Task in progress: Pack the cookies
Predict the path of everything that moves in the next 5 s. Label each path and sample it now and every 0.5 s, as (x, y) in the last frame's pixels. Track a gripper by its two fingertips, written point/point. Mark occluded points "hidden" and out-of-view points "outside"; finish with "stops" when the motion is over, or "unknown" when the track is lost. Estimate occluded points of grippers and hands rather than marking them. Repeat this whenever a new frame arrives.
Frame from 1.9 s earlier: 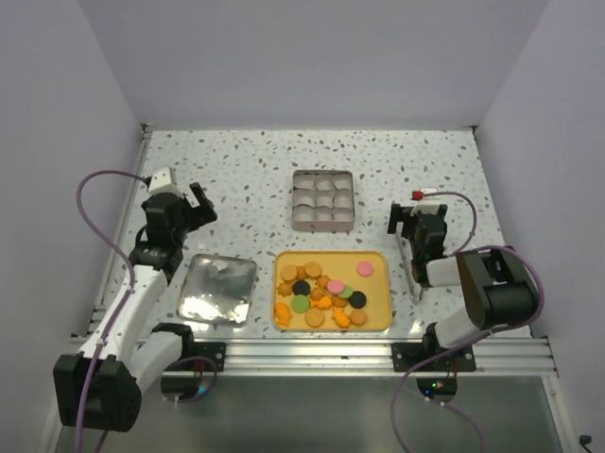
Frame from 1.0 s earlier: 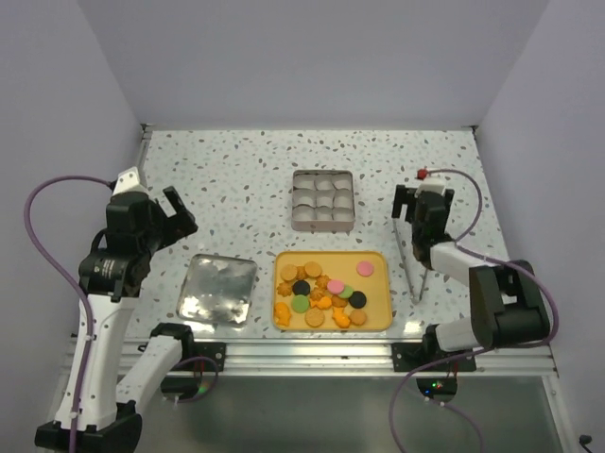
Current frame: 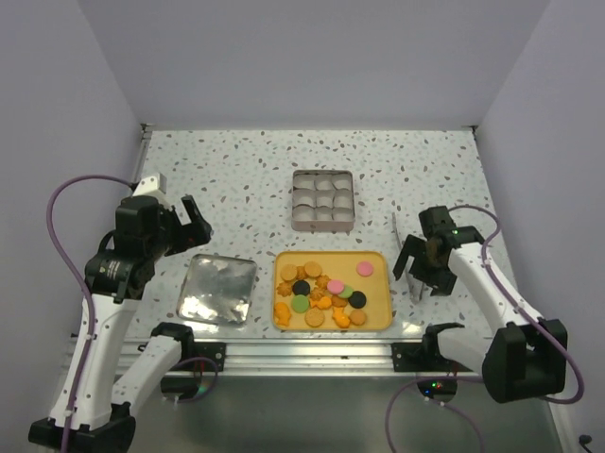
metal tongs: (415, 255) (415, 255) (415, 255) (415, 255) (416, 255) (416, 239) (387, 223) (362, 244) (337, 267) (311, 278) (306, 277)
robot's left gripper: (174, 236)/(209, 226) (178, 239)/(212, 230) (180, 239)/(214, 230) (182, 238)/(216, 228) (187, 236)/(220, 226) (193, 235)/(225, 225) (205, 228)/(235, 221) (211, 226)/(241, 221) (210, 226)/(240, 221) (207, 228)/(237, 224) (205, 231)/(236, 226)
robot's right gripper: (398, 278)/(431, 293) (393, 275)/(424, 290) (398, 267)/(429, 282) (399, 262)/(428, 277) (402, 266)/(425, 275) (408, 255)/(418, 258) (383, 232)/(394, 233) (376, 239)/(389, 241) (340, 278)/(358, 275) (314, 292)/(332, 287) (309, 289)/(326, 284)

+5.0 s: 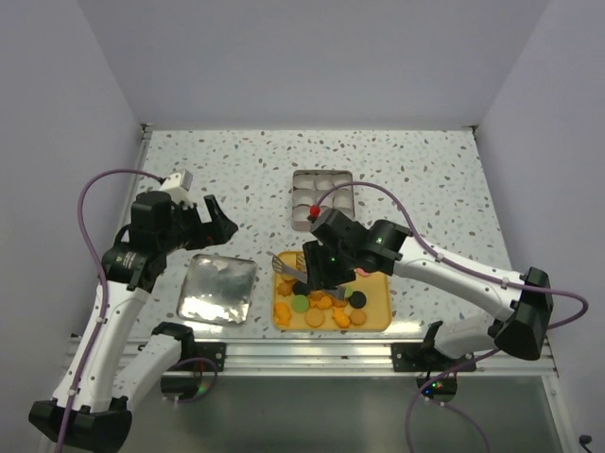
metal tongs: (306, 277) (305, 277) (304, 278) (308, 287) (308, 291) (305, 297) (314, 299) (312, 295) (310, 293) (310, 289) (314, 221)
round orange cookie: (288, 273) (288, 273) (286, 275) (284, 276) (285, 276) (285, 279) (285, 279) (286, 279) (286, 276) (287, 269) (291, 196)
robot's right gripper: (309, 288)/(326, 283) (308, 287)/(325, 283) (307, 291)/(322, 287) (310, 301)/(322, 298) (310, 305)/(323, 302) (309, 313)/(321, 311) (318, 310)/(332, 306) (315, 307)/(328, 304) (313, 305)/(321, 303) (314, 299)/(321, 297) (325, 218)/(332, 218)

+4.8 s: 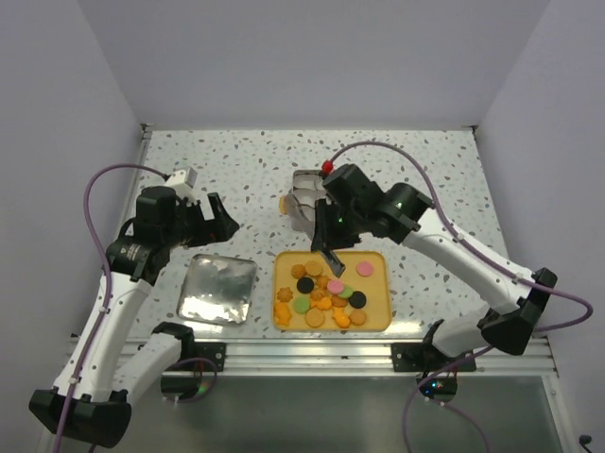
metal tongs: (312, 232) (317, 197) (314, 188) (315, 188) (318, 187) (329, 185) (331, 249) (334, 278) (333, 280) (331, 282) (326, 263)
round orange cookie: (285, 204) (303, 178) (302, 169) (304, 170) (310, 177) (313, 181) stops
round orange cookie: (313, 269) (313, 269) (313, 269) (313, 269) (313, 269) (313, 269) (313, 269) (313, 269) (313, 269) (312, 267) (307, 250)
robot's right gripper: (315, 246)/(322, 245) (321, 204)/(328, 204) (314, 194)/(321, 194) (316, 199)/(322, 199) (317, 199)/(332, 199) (332, 198)/(348, 199) (327, 286)/(342, 282) (336, 289)/(351, 286) (334, 292)/(350, 288) (331, 292)/(347, 288) (331, 284)/(343, 281)

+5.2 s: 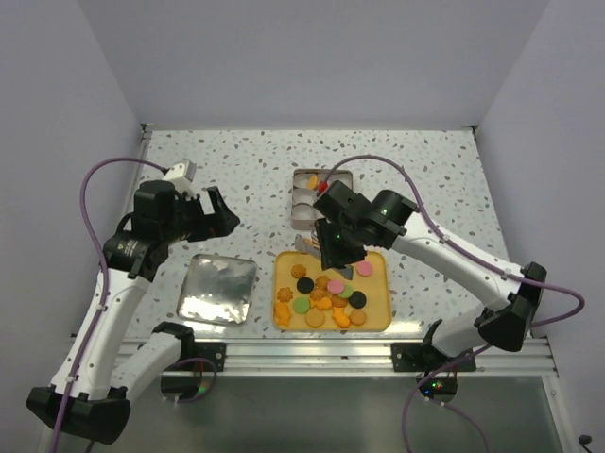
metal tongs: (323, 255) (323, 203) (319, 198) (314, 198) (315, 195) (313, 192) (326, 197) (327, 264) (321, 274) (314, 278) (313, 280)
round orange cookie: (304, 243) (309, 191) (304, 194) stops
robot's right gripper: (325, 265)/(338, 262) (319, 216)/(332, 214) (320, 208)/(331, 206) (314, 209)/(326, 207) (314, 204)/(327, 202) (311, 204)/(329, 202) (324, 206)/(341, 205) (329, 279)/(343, 275) (322, 286)/(337, 281) (314, 289)/(329, 282) (313, 294)/(328, 286)

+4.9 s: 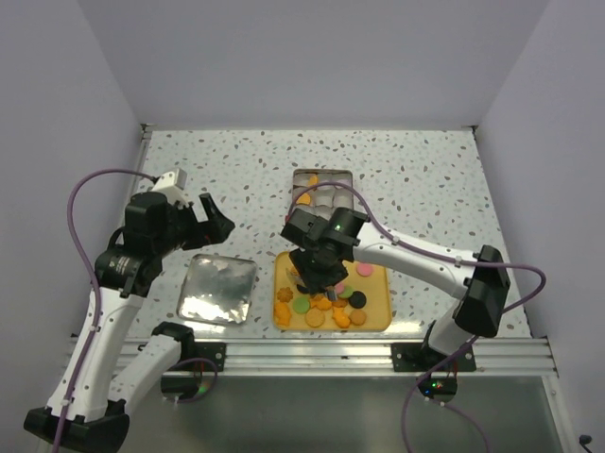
metal tongs: (313, 279) (313, 280) (311, 275) (310, 244) (310, 221) (309, 210) (310, 206) (329, 226) (322, 259) (317, 274) (317, 285)
orange swirl cookie: (297, 271) (296, 270) (294, 264) (294, 232) (297, 211) stops
robot's left gripper: (201, 229)/(232, 224) (200, 230)/(231, 224) (199, 230)/(230, 224) (199, 230)/(231, 224) (196, 186)/(228, 178) (213, 123)/(228, 102) (206, 55)/(196, 26) (203, 45)/(187, 14) (212, 71)/(198, 42) (209, 127)/(206, 104) (212, 139)/(214, 118)
robot's right gripper: (313, 293)/(328, 285) (314, 293)/(327, 286) (316, 290)/(326, 284) (308, 256)/(319, 251) (315, 230)/(326, 226) (308, 220)/(322, 215) (311, 219)/(326, 214) (328, 243)/(343, 238) (323, 280)/(338, 274) (317, 285)/(332, 279) (320, 299)/(335, 292)

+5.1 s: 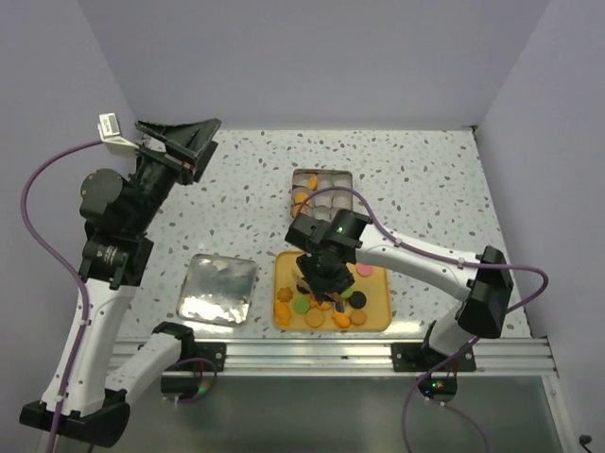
metal tongs: (318, 289) (319, 293) (318, 292) (308, 219) (318, 181) (327, 180) (329, 179) (331, 178) (343, 216) (366, 270) (357, 288)
black sandwich cookie: (304, 285) (304, 285) (303, 282) (293, 206) (302, 170) hidden (326, 182) stops
robot's left gripper: (214, 141)/(216, 120) (215, 144)/(217, 123) (215, 148)/(220, 128) (210, 172)/(223, 153) (193, 186)/(216, 168) (189, 187)/(215, 171) (192, 186)/(219, 170) (189, 187)/(218, 171) (183, 194)/(212, 179) (191, 208)/(220, 195) (197, 215)/(226, 203)
robot's right gripper: (320, 301)/(335, 294) (321, 308)/(336, 300) (321, 304)/(332, 298) (300, 235)/(312, 230) (324, 188)/(336, 186) (327, 191)/(338, 189) (326, 188)/(344, 186) (327, 187)/(344, 186) (346, 214)/(360, 213) (366, 284)/(381, 282) (357, 299)/(374, 297)

